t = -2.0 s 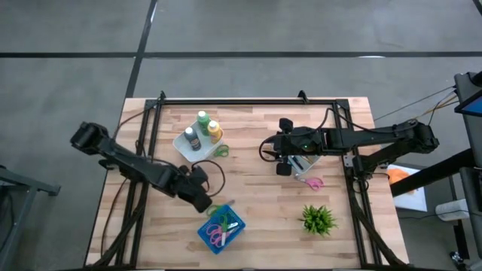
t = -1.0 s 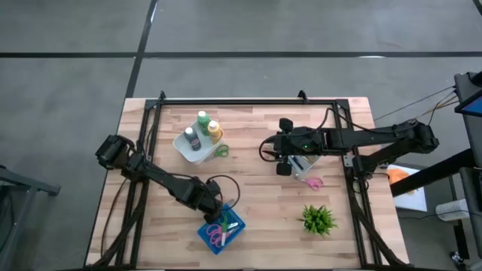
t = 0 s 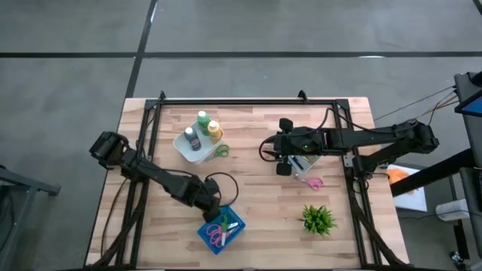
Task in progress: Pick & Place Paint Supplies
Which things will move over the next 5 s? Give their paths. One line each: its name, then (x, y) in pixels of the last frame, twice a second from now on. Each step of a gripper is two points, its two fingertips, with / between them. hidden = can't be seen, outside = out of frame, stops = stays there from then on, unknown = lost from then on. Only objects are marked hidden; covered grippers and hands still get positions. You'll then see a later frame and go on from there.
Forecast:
green scissors: (218, 208) (217, 208) (214, 206) (207, 200) (202, 195) stops
robot's left gripper: (209, 198)/(211, 202) (209, 202)/(211, 206) (207, 203)/(209, 207) (195, 188)/(198, 191) (191, 182)/(195, 184) (193, 181)/(196, 183) stops

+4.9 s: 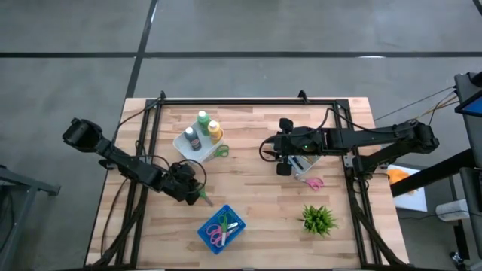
robot's left gripper: (196, 182)/(198, 185) (195, 182)/(198, 185) (196, 183)/(196, 183) (196, 183)/(197, 184) (197, 183)/(197, 184) (197, 182)/(197, 182) (196, 184)/(197, 184) (196, 188)/(197, 189) (193, 191)/(194, 193) (191, 194)/(191, 194) (187, 190)/(187, 191)

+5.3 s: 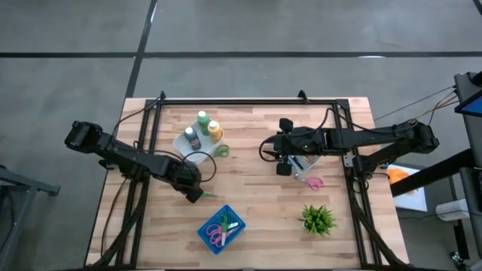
green scissors: (200, 193) (204, 192) (212, 205) (220, 218) (222, 223) (223, 228) (222, 233) (221, 235) stops
robot's left gripper: (189, 189)/(189, 189) (192, 187)/(192, 187) (198, 195)/(198, 195) (203, 218)/(203, 219) (203, 224)/(203, 224) (206, 233)/(206, 233) (205, 232)/(207, 233) (206, 230)/(209, 231) (215, 195)/(218, 197) (222, 164)/(224, 167) (225, 153)/(227, 156)

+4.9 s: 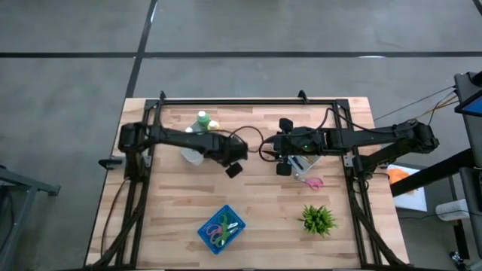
green scissors: hidden (218, 153) (218, 153) (218, 153) (218, 153) (218, 155) (219, 156) (220, 158) (223, 163) (224, 171) (224, 178)
robot's left gripper: (225, 156)/(227, 158) (224, 149)/(226, 152) (229, 152)/(231, 154) (225, 155)/(227, 157) (226, 148)/(228, 150) (225, 148)/(227, 151) (225, 148)/(227, 151) (223, 151)/(225, 153) (229, 159)/(231, 162) (231, 174)/(233, 176) (229, 174)/(231, 177)

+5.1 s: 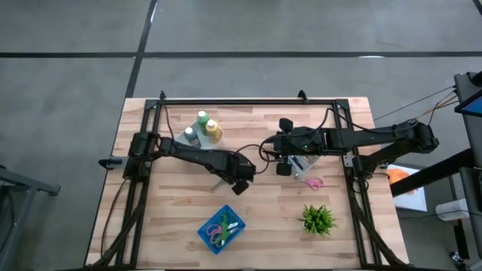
green scissors: (224, 180) (224, 180) (224, 180) (224, 180) (224, 180) (224, 179) (224, 180) (224, 179) (219, 177) (216, 188) (216, 210)
robot's left gripper: (230, 172)/(232, 175) (232, 180)/(235, 182) (234, 179)/(236, 181) (232, 177)/(238, 182) (231, 176)/(237, 181) (231, 176)/(235, 180) (233, 178)/(233, 178) (233, 178)/(233, 178) (228, 177)/(229, 177) (226, 183)/(226, 183) (225, 210)/(226, 210)

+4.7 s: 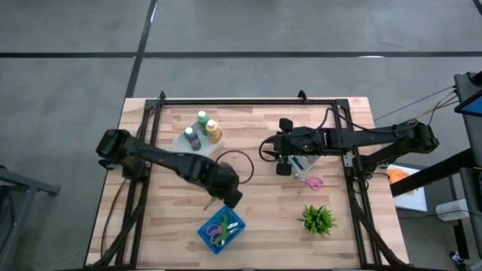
green scissors: (215, 196) (217, 220) (222, 227) stops
robot's left gripper: (225, 192)/(226, 193) (226, 218)/(226, 219) (234, 224)/(234, 224) (232, 224)/(232, 224) (231, 222)/(231, 223) (230, 221)/(234, 224) (236, 216)/(240, 220) (249, 190)/(252, 195) (246, 171)/(249, 176) (251, 164)/(253, 169) (228, 154)/(229, 160)

